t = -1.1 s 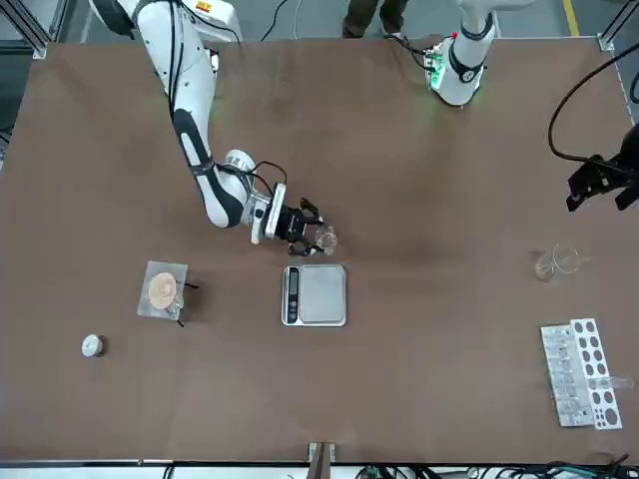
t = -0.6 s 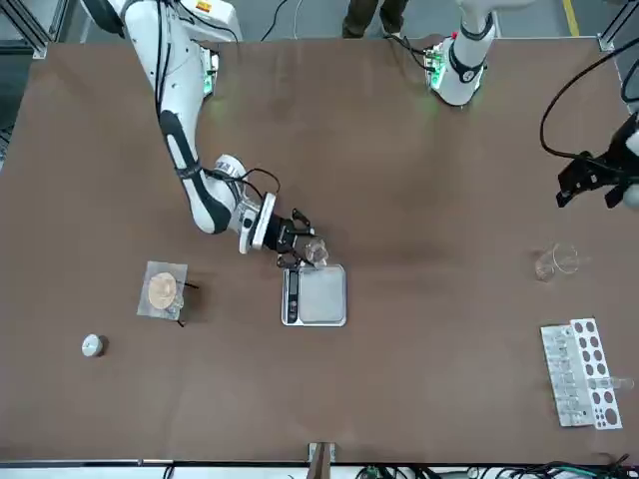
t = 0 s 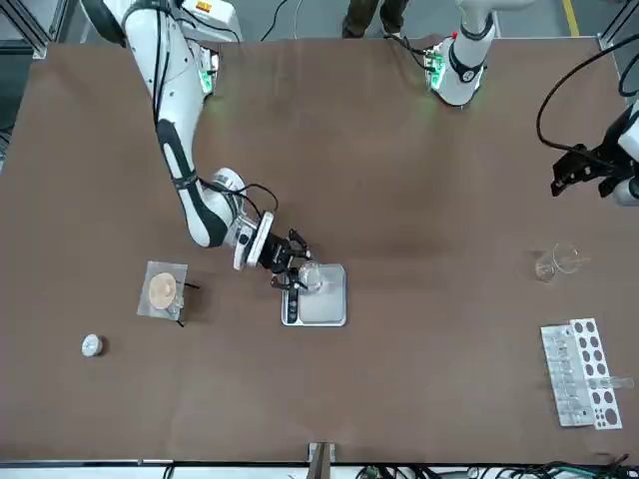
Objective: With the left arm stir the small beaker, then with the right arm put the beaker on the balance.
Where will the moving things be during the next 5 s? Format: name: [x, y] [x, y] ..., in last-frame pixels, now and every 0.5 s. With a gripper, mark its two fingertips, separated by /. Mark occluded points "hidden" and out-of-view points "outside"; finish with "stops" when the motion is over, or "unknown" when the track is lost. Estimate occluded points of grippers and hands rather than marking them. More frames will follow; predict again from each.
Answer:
small glass beaker: [310, 275] [312, 282] [313, 287] stops
left gripper: [315, 261]/[307, 288] [316, 269]/[308, 295] [316, 274]/[309, 300] [317, 274]/[308, 302] [316, 270]/[300, 310] [312, 269]/[294, 310] [306, 264]/[287, 303] [296, 257]/[279, 295] [282, 253]/[264, 292] [270, 255]/[247, 291] [256, 257]/[227, 287]

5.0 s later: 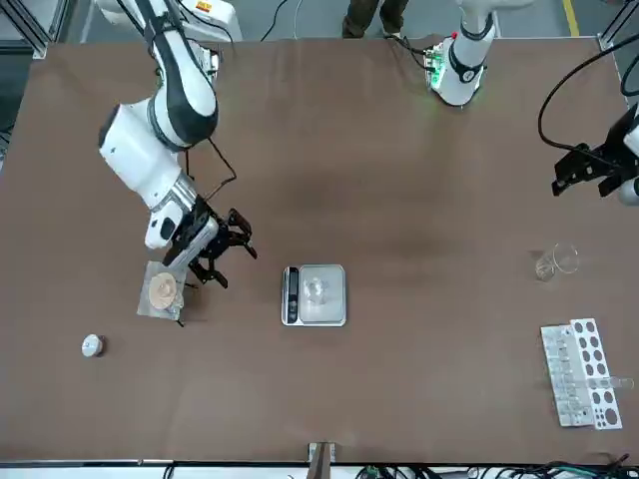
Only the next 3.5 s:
left gripper: [256, 257]/[227, 287] [232, 252]/[198, 269] [198, 236]/[162, 249] [166, 217]/[127, 224] [95, 197]/[52, 195] [71, 191]/[26, 186] [61, 190]/[15, 183] [55, 189]/[9, 181]

